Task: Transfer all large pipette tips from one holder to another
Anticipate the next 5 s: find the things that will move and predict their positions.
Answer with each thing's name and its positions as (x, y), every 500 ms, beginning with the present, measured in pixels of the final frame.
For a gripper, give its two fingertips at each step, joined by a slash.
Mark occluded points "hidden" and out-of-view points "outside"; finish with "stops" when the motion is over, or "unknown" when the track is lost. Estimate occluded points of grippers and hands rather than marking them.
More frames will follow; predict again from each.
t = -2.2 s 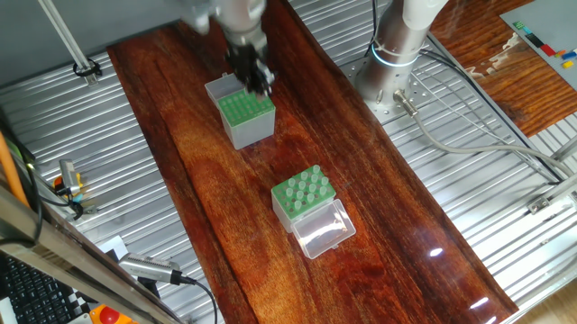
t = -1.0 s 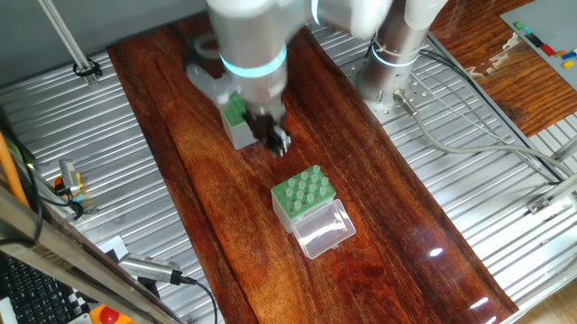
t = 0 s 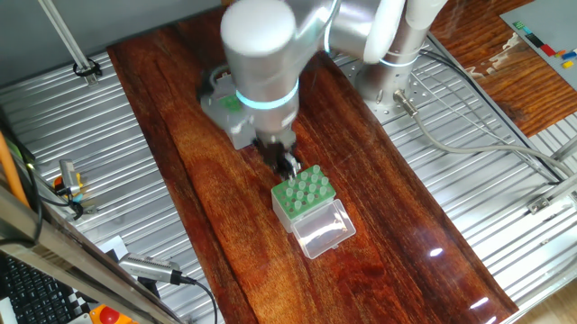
gripper: (284, 178)/(278, 173) (286, 186)/(280, 180) (284, 189)/(280, 183) (284, 197)/(280, 190) (286, 194)/(282, 188) (286, 196)/(282, 189) (285, 196)/(283, 191) (284, 194)/(284, 193) (286, 197)/(282, 190) stops

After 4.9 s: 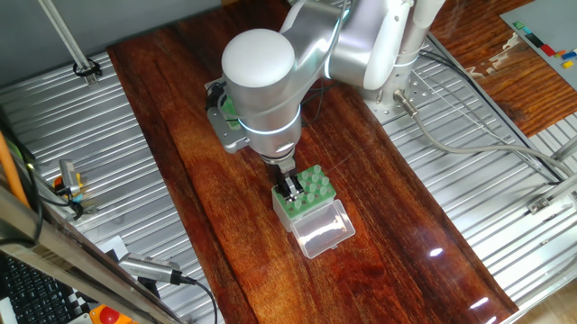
clear large pipette tip: (289, 204) (289, 204) (290, 204) (290, 204) (290, 204) (291, 198) (291, 189) (291, 181) (291, 177) (293, 174) (294, 170)
gripper: (288, 196)/(284, 189) (289, 195)/(285, 189) (289, 195)/(285, 188) (290, 195)/(286, 188) (289, 193)/(287, 190) (289, 189)/(287, 186) (288, 178)/(286, 175) (291, 169)/(289, 166) (292, 165)/(289, 161) (292, 162)/(289, 159) (293, 159)/(291, 155)

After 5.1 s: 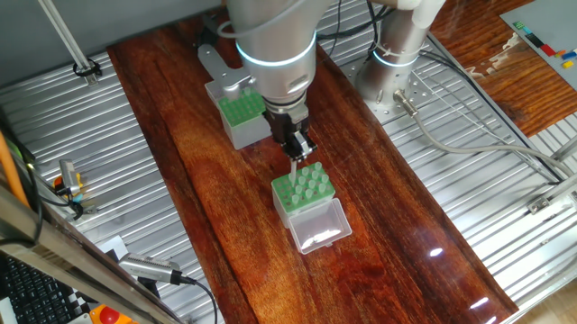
clear large pipette tip: (294, 169) (294, 168) (293, 172) (293, 172) (285, 143) (283, 133) (275, 112) (269, 95) (258, 82) (251, 73) (251, 73)
gripper: (294, 156)/(291, 153) (295, 155)/(292, 152) (294, 159)/(291, 156) (294, 159)/(291, 155) (285, 130)/(283, 127) (283, 120)/(279, 118) (273, 96)/(270, 94) (268, 83)/(265, 81) (260, 71)/(257, 68) (252, 63)/(249, 61) (251, 61)/(248, 59)

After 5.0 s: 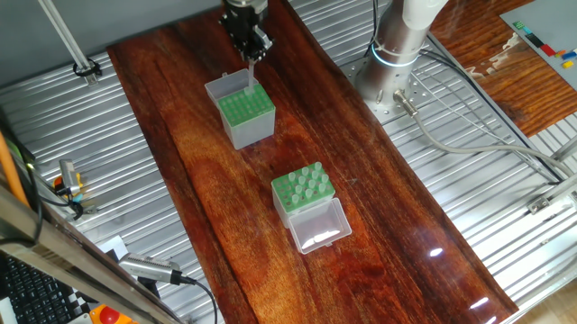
clear large pipette tip: (251, 73) (252, 71) (253, 74) (254, 73) (255, 73) (256, 77) (255, 89) (255, 107) stops
gripper: (251, 61)/(248, 59) (252, 60)/(249, 58) (253, 62)/(250, 59) (254, 61)/(251, 59) (257, 61)/(254, 59) (256, 67)/(253, 65) (254, 75)/(251, 73) (260, 77)/(248, 69) stops

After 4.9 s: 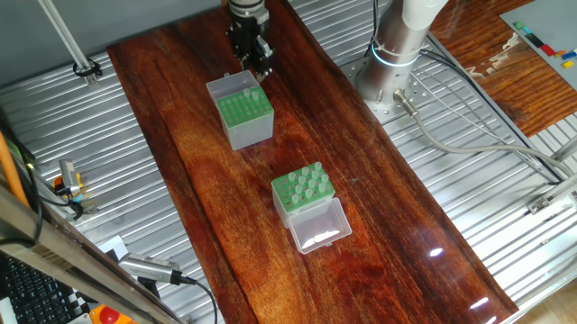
gripper: (259, 78)/(248, 69) (256, 76)/(250, 71) (264, 101)/(258, 96) (272, 119)/(267, 113) (279, 138)/(273, 132) (288, 163)/(278, 152) (289, 165)/(284, 159) (297, 189)/(291, 183) (297, 191)/(292, 184) (295, 205)/(290, 199) (295, 202)/(290, 196)

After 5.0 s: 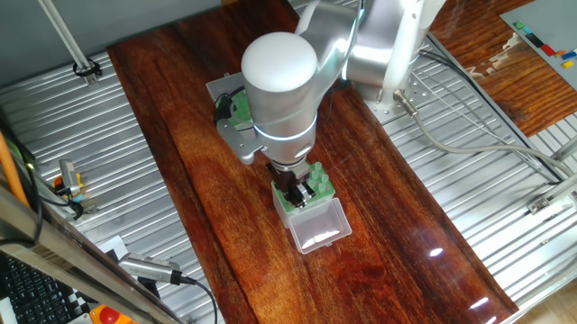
clear large pipette tip: (296, 211) (296, 211) (296, 211) (296, 210) (298, 205) (299, 199) (302, 195) (301, 191) (301, 183) (302, 181) (305, 178)
gripper: (295, 202)/(290, 196) (297, 200)/(292, 194) (297, 201)/(292, 195) (296, 199)/(293, 196) (297, 194)/(294, 191) (301, 187)/(298, 184) (305, 183)/(302, 180) (301, 179)/(298, 176) (303, 171)/(300, 168) (304, 168)/(301, 165) (306, 165)/(303, 163)

